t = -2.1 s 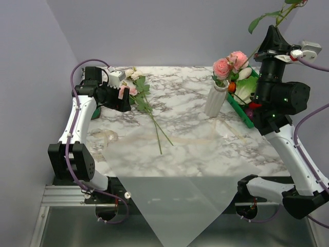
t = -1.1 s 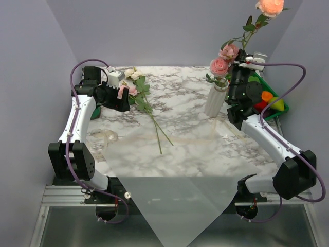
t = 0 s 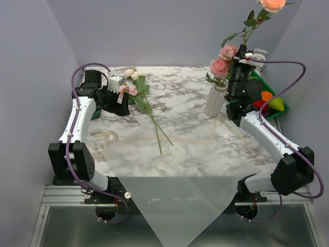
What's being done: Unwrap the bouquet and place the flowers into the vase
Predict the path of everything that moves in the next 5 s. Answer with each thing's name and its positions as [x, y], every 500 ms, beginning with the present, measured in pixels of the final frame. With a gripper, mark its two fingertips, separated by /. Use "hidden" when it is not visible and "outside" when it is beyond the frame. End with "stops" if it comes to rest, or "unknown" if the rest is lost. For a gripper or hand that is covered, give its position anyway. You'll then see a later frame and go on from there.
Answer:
peach rose stem: [253, 28] [246, 54] [238, 62] stops
pink rose stem: [222, 70] [220, 70] [219, 74] [216, 76] stops
robot's right gripper: [244, 44]/[244, 44] [231, 61]/[240, 63] [218, 81]/[233, 84] [194, 102]/[208, 100] [151, 110]/[160, 105] [149, 110]/[156, 106] [149, 113]/[155, 111] [150, 113]/[156, 111] [150, 116]/[156, 114] [153, 116]/[156, 115] [155, 115]/[156, 115]

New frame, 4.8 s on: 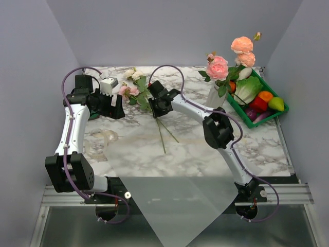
white rose stem: [145, 96] [145, 96] [145, 97] [145, 97] [145, 97] [145, 98] [144, 78] [147, 47] [236, 26] [258, 31] [257, 33]
robot's right gripper: [154, 118]/[158, 117] [154, 114]/[156, 113] [151, 109]/[155, 108] [154, 115]/[158, 114] [153, 118]/[156, 117] [155, 117]/[155, 117] [154, 104]/[154, 104] [162, 72]/[162, 72] [230, 37]/[230, 37] [251, 42]/[251, 42] [254, 38]/[254, 38]

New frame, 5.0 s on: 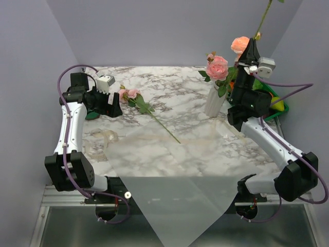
white rose stem: [257, 33] [250, 29] [242, 28] [238, 29] [243, 45] [241, 55] [240, 64] [243, 75] stops
robot's right gripper: [254, 38]/[254, 38] [244, 36]/[244, 36] [236, 46]/[236, 46] [232, 56]/[232, 56] [227, 64]/[243, 65] [223, 64]/[244, 63] [215, 91]/[233, 92] [207, 127]/[220, 125] [184, 155]/[196, 151] [146, 119]/[159, 112] [152, 116]/[163, 110]

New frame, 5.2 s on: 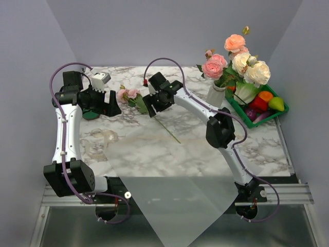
white rose stem: [243, 75] [243, 75] [243, 75] [243, 75] [243, 75] [243, 75] [244, 75] [249, 72] [256, 71] stops
pink rose stem: [144, 107] [144, 107] [143, 107] [142, 108] [145, 93] [162, 48] [218, 53] [246, 38] [242, 36] [236, 37] [234, 37]
robot's right gripper: [151, 117]/[160, 111] [148, 118]/[157, 113] [149, 122]/[155, 119] [152, 122]/[152, 122] [153, 110]/[153, 110] [175, 83]/[175, 83] [222, 72]/[222, 72] [237, 59]/[237, 59] [229, 59]/[229, 59] [227, 58]/[227, 58] [230, 55]/[230, 55]

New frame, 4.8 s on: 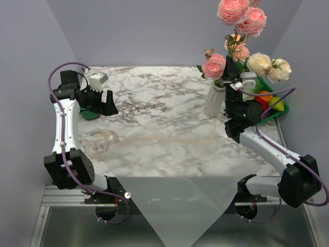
white rose stem: [256, 73] [256, 73] [256, 73] [260, 69] stops
pink rose stem: [238, 35] [228, 39] [220, 54] [210, 61] [201, 54] [203, 62] [204, 65] [213, 66] [221, 69] [220, 74] [220, 75]
pink rose stem: [214, 74] [212, 73] [211, 73] [212, 73] [211, 70] [213, 68] stops
robot's right gripper: [229, 55]/[229, 55] [224, 61]/[224, 61] [219, 68]/[226, 67] [215, 77]/[227, 78] [215, 66]/[221, 67] [207, 84]/[211, 86] [185, 90]/[187, 90] [208, 57]/[208, 57] [201, 70]/[215, 71] [209, 116]/[226, 115] [211, 127]/[228, 125]

